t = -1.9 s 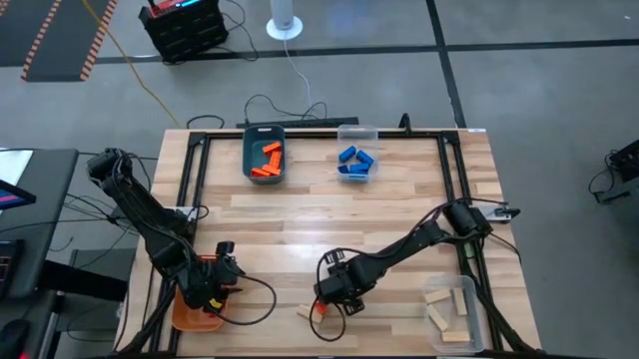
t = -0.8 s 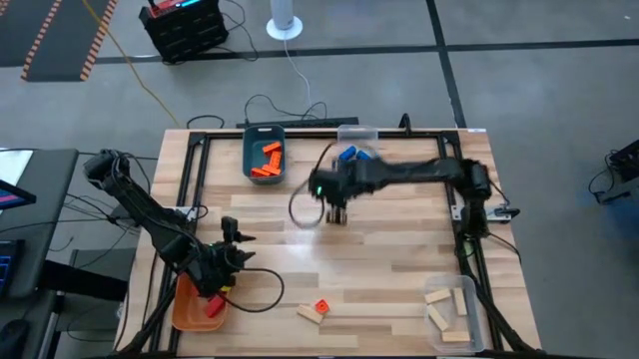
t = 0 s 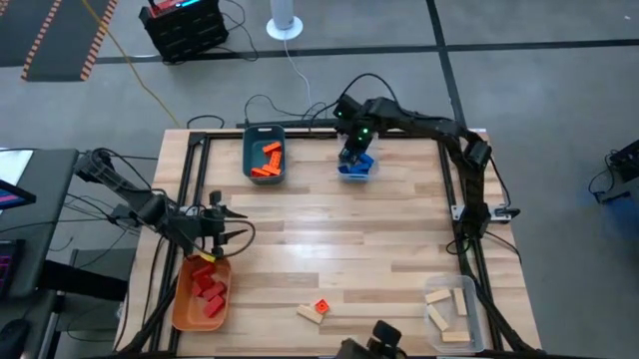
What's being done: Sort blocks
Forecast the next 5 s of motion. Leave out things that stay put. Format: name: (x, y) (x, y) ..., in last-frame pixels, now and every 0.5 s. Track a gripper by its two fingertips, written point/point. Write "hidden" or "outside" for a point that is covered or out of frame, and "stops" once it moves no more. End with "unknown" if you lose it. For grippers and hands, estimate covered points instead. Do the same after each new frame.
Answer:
robot's left gripper: (248, 218)/(249, 230) (250, 215)/(251, 227) (252, 221)/(253, 232) (252, 231)/(251, 242) (252, 241)/(250, 252) (252, 241)/(250, 252) (250, 241)/(249, 252) (250, 241)/(248, 252) (246, 238)/(245, 249) (248, 222)/(248, 233) (249, 216)/(251, 227)
robot's right gripper: (351, 149)/(355, 142) (333, 181)/(336, 169) (298, 285)/(296, 271) (303, 310)/(303, 297) (322, 317)/(320, 299) (323, 317)/(318, 300) (327, 318)/(322, 302) (324, 299)/(322, 294) (307, 238)/(308, 234) (269, 174)/(270, 170) (272, 155)/(274, 151)

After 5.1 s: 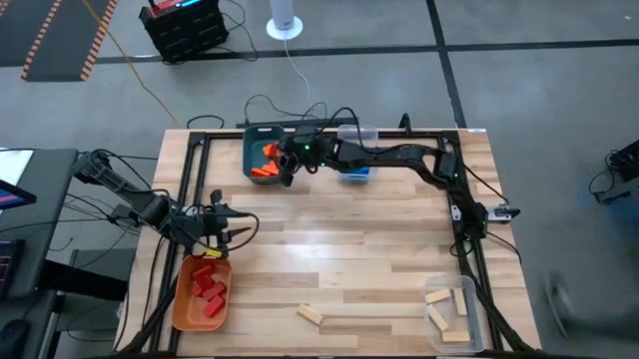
plain wooden block: (310, 314) (310, 314) (310, 314) (310, 314) (310, 314) (310, 314) (310, 314) (310, 313) (313, 298) (315, 282) (318, 272)
robot's left gripper: (250, 216)/(251, 227) (250, 216)/(252, 227) (254, 232)/(253, 243) (271, 254)/(269, 265) (285, 280)/(281, 291) (304, 304)/(297, 317) (313, 316)/(304, 330) (316, 307)/(308, 321) (311, 308)/(308, 315) (316, 286)/(313, 294) (320, 263)/(319, 271)
robot's right gripper: (270, 158)/(272, 153) (267, 160)/(272, 148) (290, 222)/(291, 208) (339, 266)/(342, 250) (383, 278)/(389, 263) (383, 288)/(392, 274) (377, 290)/(386, 275) (376, 290)/(385, 275) (371, 290)/(380, 275) (343, 302)/(348, 284) (320, 284)/(330, 269)

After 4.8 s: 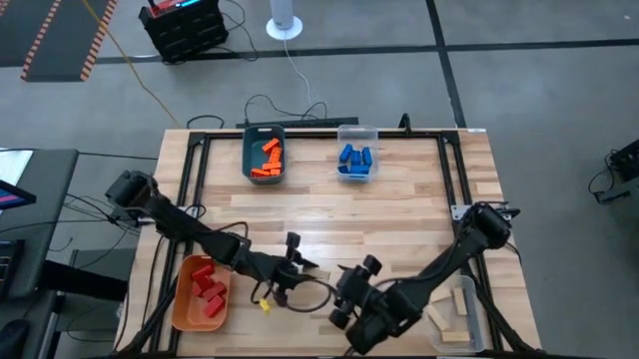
plain wooden block: (316, 273) (319, 271) (321, 268) (321, 266) (326, 264) (338, 262) hidden hidden hidden (456, 316) (456, 317)
robot's left gripper: (318, 269)/(316, 277) (320, 263)/(319, 270) (320, 262)/(321, 270) (320, 262)/(320, 270) (318, 254)/(319, 267) (314, 251)/(316, 264) (308, 272)/(305, 287) (301, 286)/(296, 302) (297, 290)/(292, 305) (290, 281)/(286, 298) (276, 242)/(275, 259)
robot's right gripper: (330, 287)/(339, 272) (320, 274)/(331, 259) (312, 276)/(321, 260) (311, 266)/(314, 261) (312, 263)/(314, 260) (332, 263)/(334, 261) (402, 296)/(404, 294) (442, 318)/(445, 316) (451, 321)/(455, 316) (426, 303)/(434, 294) (371, 252)/(375, 244)

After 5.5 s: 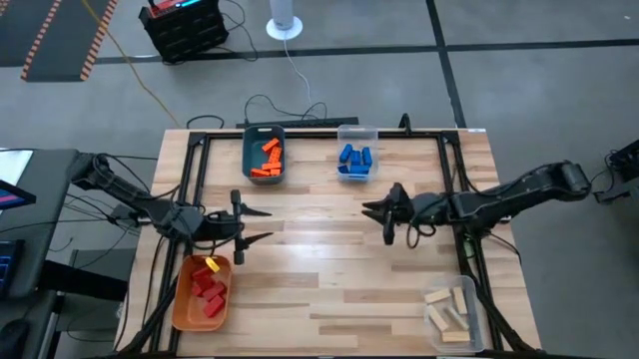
robot's left gripper: (272, 216)/(273, 232) (268, 200)/(271, 215) (257, 190)/(260, 204) (255, 190)/(259, 203) (257, 200)/(260, 213) (252, 196)/(255, 209) (246, 196)/(249, 208) stops
robot's right gripper: (362, 214)/(363, 209) (374, 204)/(375, 199) (391, 192)/(391, 187) (394, 190)/(394, 186) (389, 206)/(390, 201) (396, 211)/(397, 206) stops

